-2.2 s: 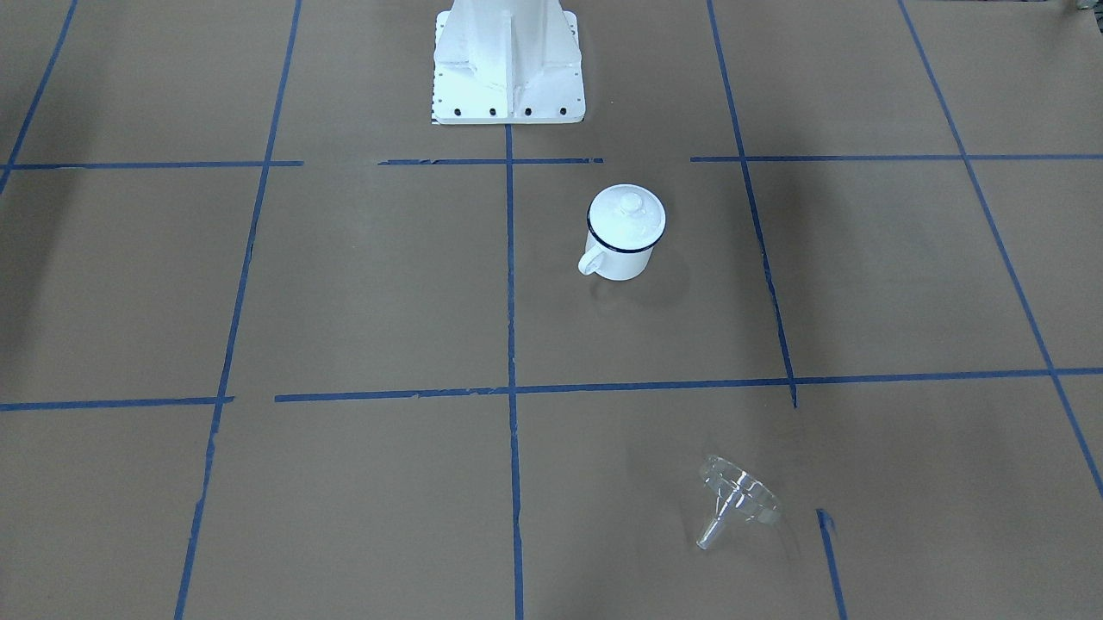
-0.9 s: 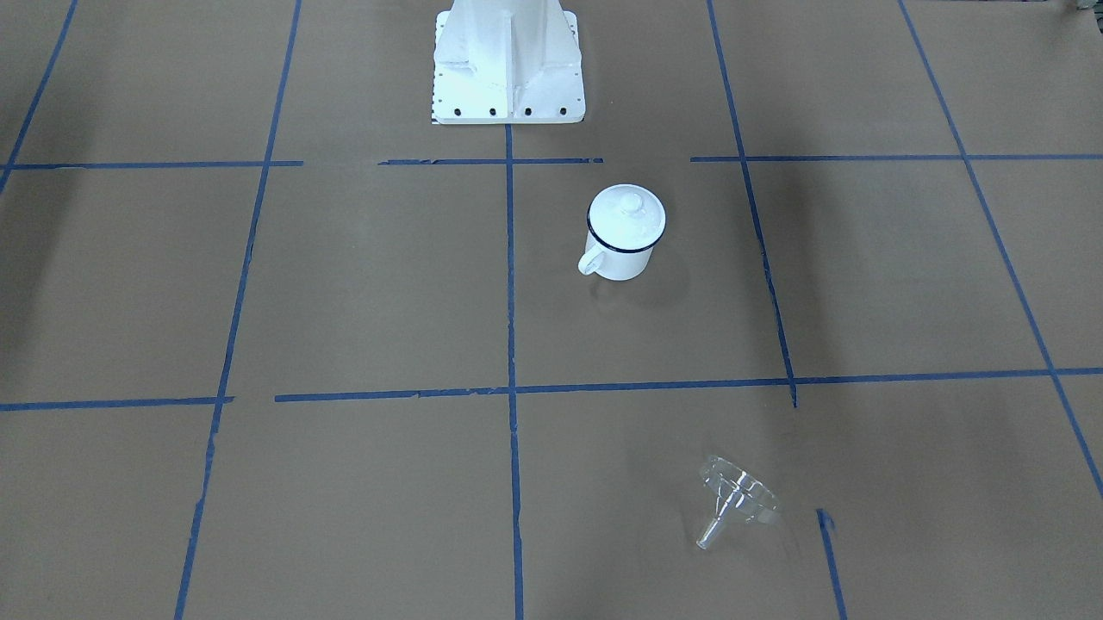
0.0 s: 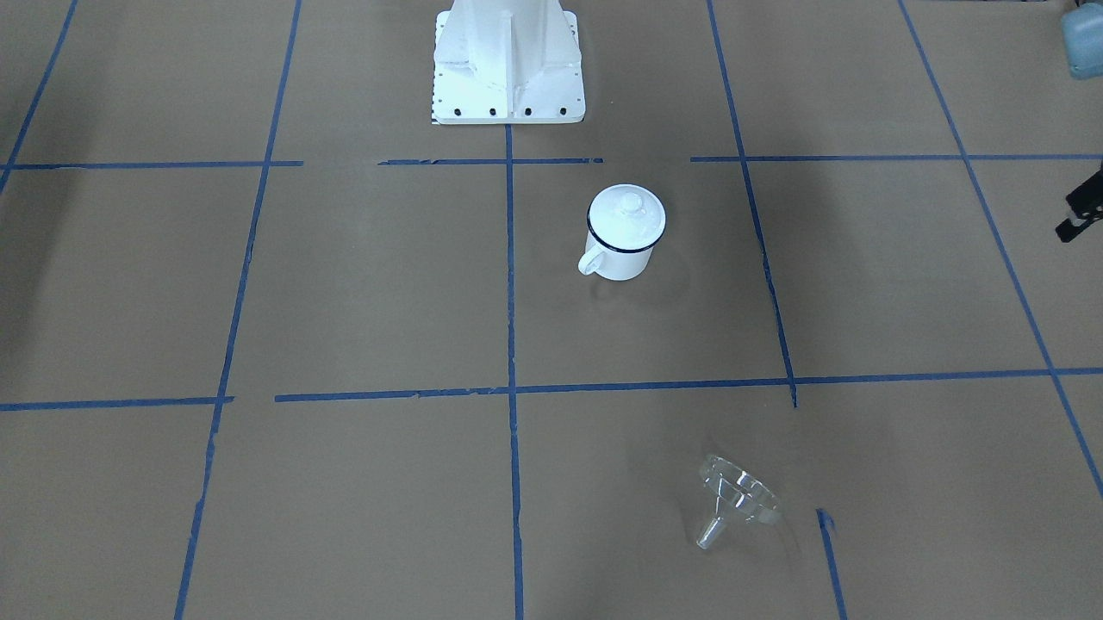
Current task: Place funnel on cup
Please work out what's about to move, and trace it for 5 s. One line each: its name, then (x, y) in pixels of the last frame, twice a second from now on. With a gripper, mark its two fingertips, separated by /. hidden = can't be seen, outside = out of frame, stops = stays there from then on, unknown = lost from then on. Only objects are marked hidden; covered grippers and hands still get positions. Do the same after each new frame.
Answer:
white round lid: (626, 214) (626, 214) (626, 214) (626, 214) (626, 214) (626, 214) (626, 214) (642, 210) (689, 200) (726, 205) (739, 246)
robot's left gripper: outside/(1064, 237) (950, 245)/(890, 250) (791, 226)/(730, 234) (697, 196)/(638, 209) (661, 196)/(611, 209) (653, 201)/(611, 212) (648, 205)/(613, 214) (642, 200)/(621, 206) (692, 179)/(669, 184) (753, 189)/(731, 194) (758, 240)/(738, 245)

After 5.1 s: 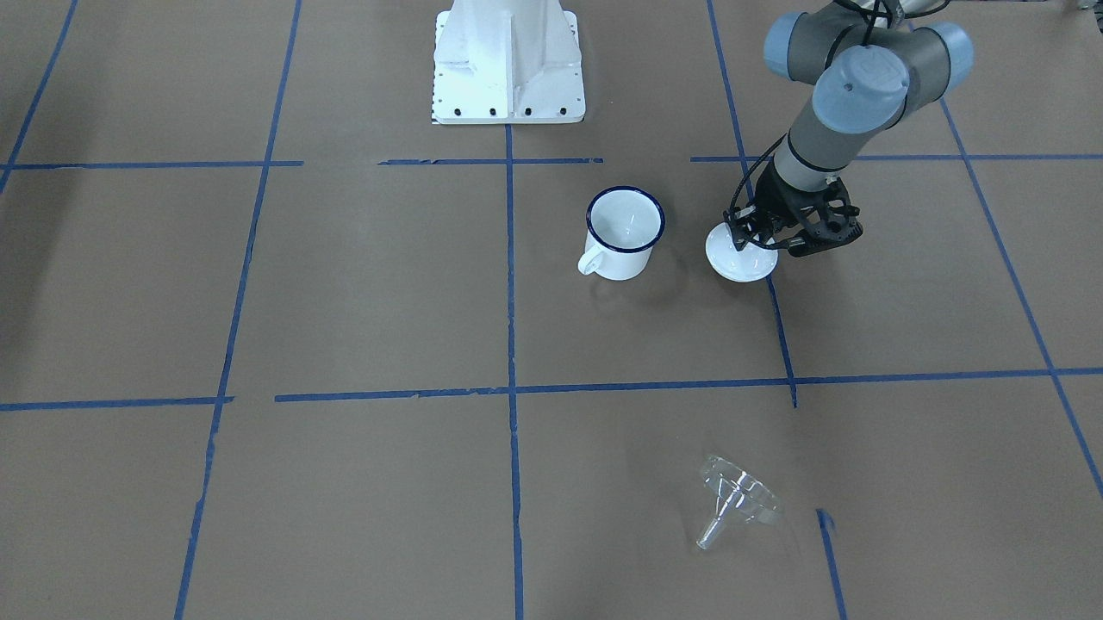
white round lid: (741, 251) (733, 246) (725, 240) stops
clear funnel: (734, 496) (734, 496) (734, 496) (734, 496) (734, 496) (734, 496) (734, 496) (734, 496) (734, 496) (726, 472) (716, 446)
robot's left gripper: (756, 242)/(736, 247) (740, 232)/(721, 237) (755, 220)/(706, 233) (814, 290)/(775, 315) (820, 380)/(806, 414) (815, 413)/(806, 446) (794, 458)/(788, 498) (771, 483)/(777, 526) (758, 491)/(763, 531) (753, 510)/(756, 535) (741, 522)/(742, 524)

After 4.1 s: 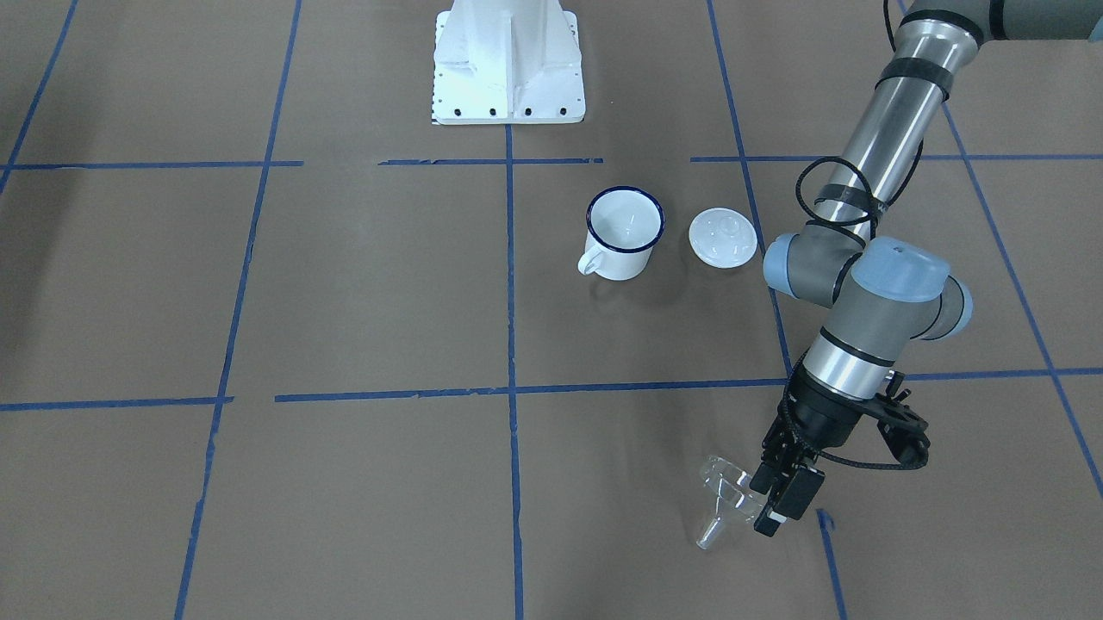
clear funnel: (734, 496) (725, 469) (715, 443) (704, 411) (682, 332) (659, 253) (640, 191) (633, 200) (627, 207) stops
robot's left gripper: (757, 492)/(762, 532) (752, 513)/(755, 535) (738, 519)/(739, 521) (715, 433)/(715, 435) (664, 276)/(663, 278) (635, 211)/(634, 213) (624, 222)/(623, 225) (617, 226)/(616, 228) (613, 231)/(611, 233) (616, 232)/(612, 239) (649, 212)/(613, 253)

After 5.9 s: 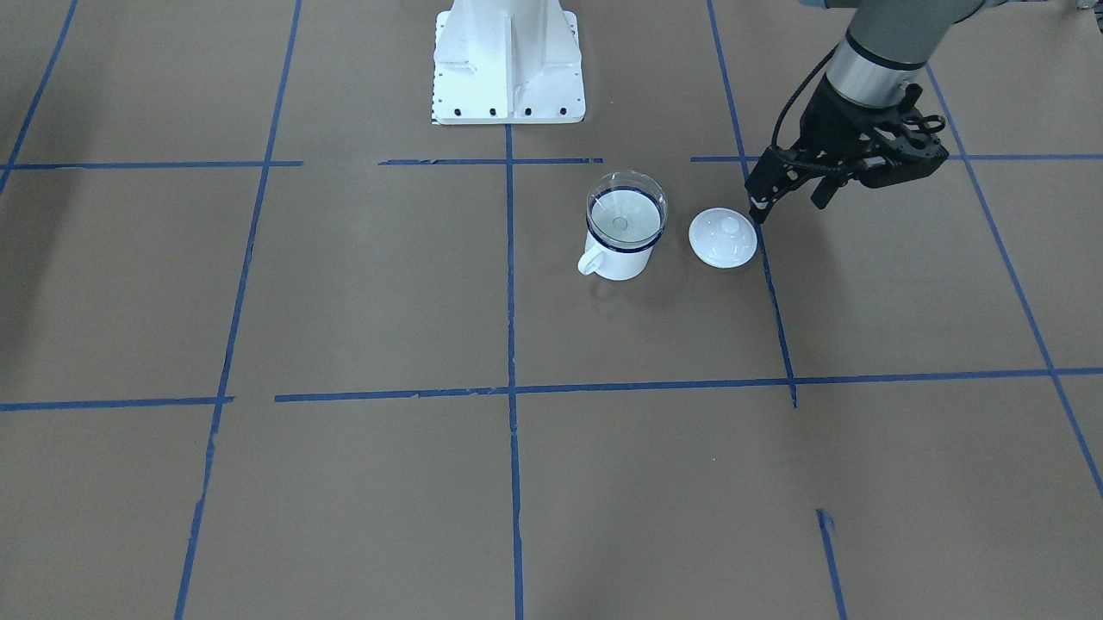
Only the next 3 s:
robot's left gripper: (814, 208)/(757, 222) (976, 209)/(911, 210) outside/(1073, 192) outside outside outside outside

